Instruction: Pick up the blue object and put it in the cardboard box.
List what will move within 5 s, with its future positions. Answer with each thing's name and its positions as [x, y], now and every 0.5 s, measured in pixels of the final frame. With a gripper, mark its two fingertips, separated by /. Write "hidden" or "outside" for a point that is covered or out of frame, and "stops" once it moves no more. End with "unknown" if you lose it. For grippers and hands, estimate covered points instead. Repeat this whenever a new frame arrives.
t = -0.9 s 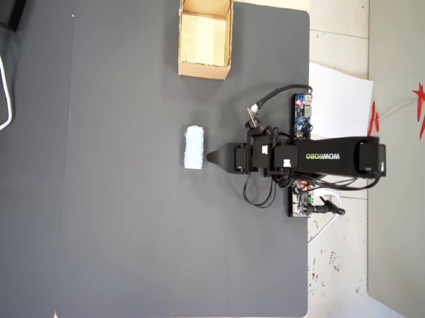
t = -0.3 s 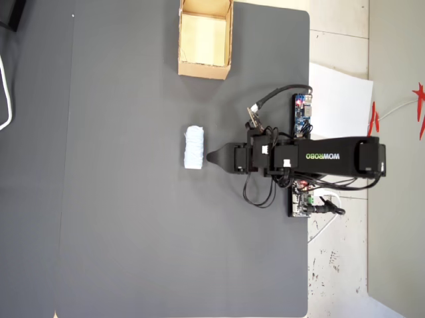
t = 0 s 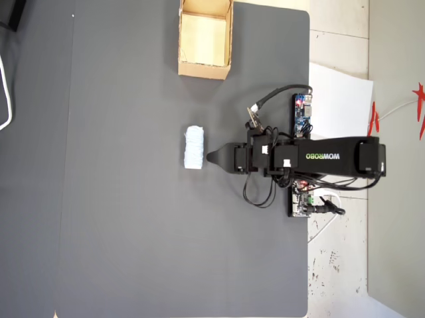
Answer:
light blue spool of twine: [194, 147] [194, 147] [194, 147] [194, 147] [194, 147] [193, 145] [192, 143] [194, 126] [207, 51] [214, 35] [210, 40]
gripper: [205, 157]/[200, 153] [205, 157]/[200, 153] [205, 158]/[200, 153] [203, 156]/[198, 154] [191, 151]/[184, 149] [188, 150]/[174, 148] [181, 150]/[167, 148] [161, 134]/[153, 131] [188, 22]/[187, 13] [203, 14]/[201, 1] [198, 26]/[195, 11]

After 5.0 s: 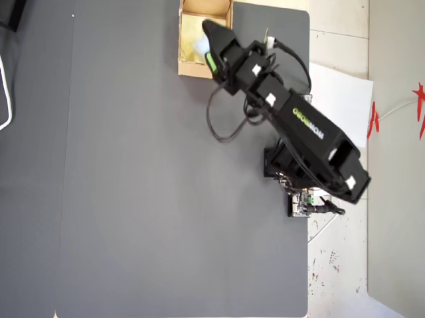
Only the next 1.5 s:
gripper: [198, 26]/[195, 11] [187, 119]/[185, 113] [203, 148]/[197, 143] [206, 150]/[200, 145]

